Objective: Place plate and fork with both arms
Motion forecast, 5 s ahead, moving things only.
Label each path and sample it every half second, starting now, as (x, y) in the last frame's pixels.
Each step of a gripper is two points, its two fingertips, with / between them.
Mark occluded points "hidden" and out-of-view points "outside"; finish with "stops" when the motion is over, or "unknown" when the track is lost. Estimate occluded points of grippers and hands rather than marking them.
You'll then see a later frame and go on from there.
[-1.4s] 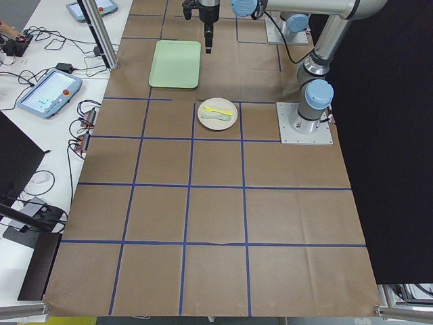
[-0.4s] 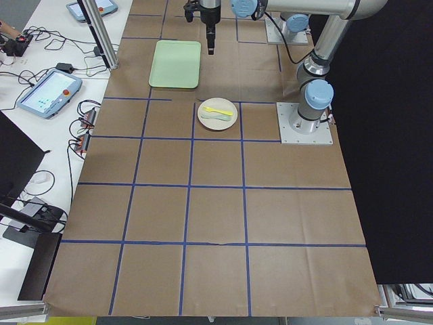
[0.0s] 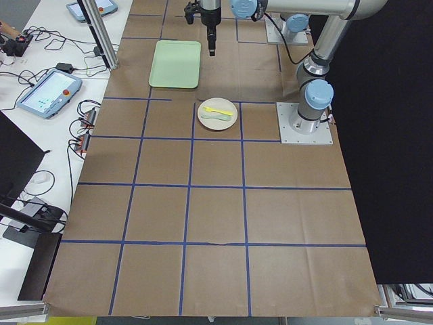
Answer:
round white plate: (217, 114) (217, 114) (217, 114) (217, 114) (217, 114) (217, 114) (217, 114) (217, 114) (217, 113) (215, 108) (207, 97)
robot's left gripper: (213, 56)/(212, 44) (213, 69)/(213, 55) (212, 93)/(213, 76) (210, 121)/(211, 103) (212, 130)/(213, 113) (216, 133)/(217, 117) (218, 134)/(219, 120) (219, 132)/(219, 124) (219, 131)/(219, 129) (216, 126)/(216, 125) (212, 114)/(212, 113)

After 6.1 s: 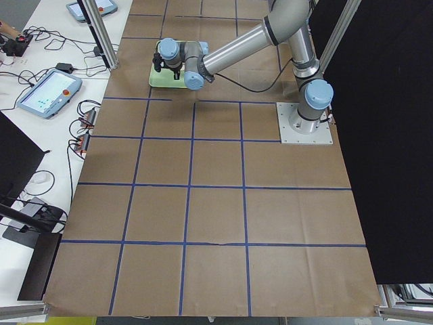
robot's left gripper: (179, 73)/(179, 72) (174, 71)/(174, 70) (173, 75)/(173, 74) (173, 77)/(173, 67) (178, 66)/(178, 50) (196, 56)/(198, 41) (216, 49)/(219, 34) (227, 49)/(228, 34) (230, 49)/(231, 34) (231, 53)/(232, 38) (233, 54)/(232, 40)
robot's right gripper: outside outside outside outside outside outside outside (191, 0)/outside (179, 25)/(182, 15) (176, 43)/(178, 33) (172, 54)/(174, 46)

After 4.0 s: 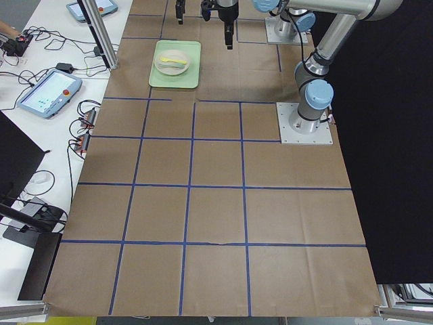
yellow plastic fork: (173, 61) (173, 61) (173, 61) (173, 61) (173, 61) (173, 61) (173, 61) (172, 59) (172, 55) (173, 48) (175, 41)
robot's left gripper: (230, 49)/(231, 34) (231, 53)/(232, 38) (233, 54)/(232, 40) (234, 53)/(232, 40) (236, 51)/(235, 37) stops
robot's right gripper: (179, 25)/(182, 15) (176, 43)/(178, 33) (172, 54)/(174, 46) (171, 59)/(173, 53) (171, 61)/(172, 56) (172, 63)/(173, 58) (172, 63)/(173, 59) (172, 61)/(172, 60) (171, 57)/(172, 55) (173, 50)/(173, 48) (174, 42)/(175, 40)

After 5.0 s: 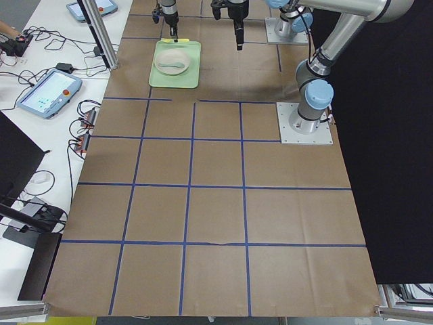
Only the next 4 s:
robot's right gripper: (174, 42)/(175, 40) (178, 43)/(178, 41) (176, 47)/(176, 45) (176, 47)/(176, 43) (174, 43)/(175, 33) (179, 23)/(180, 13) outside outside outside

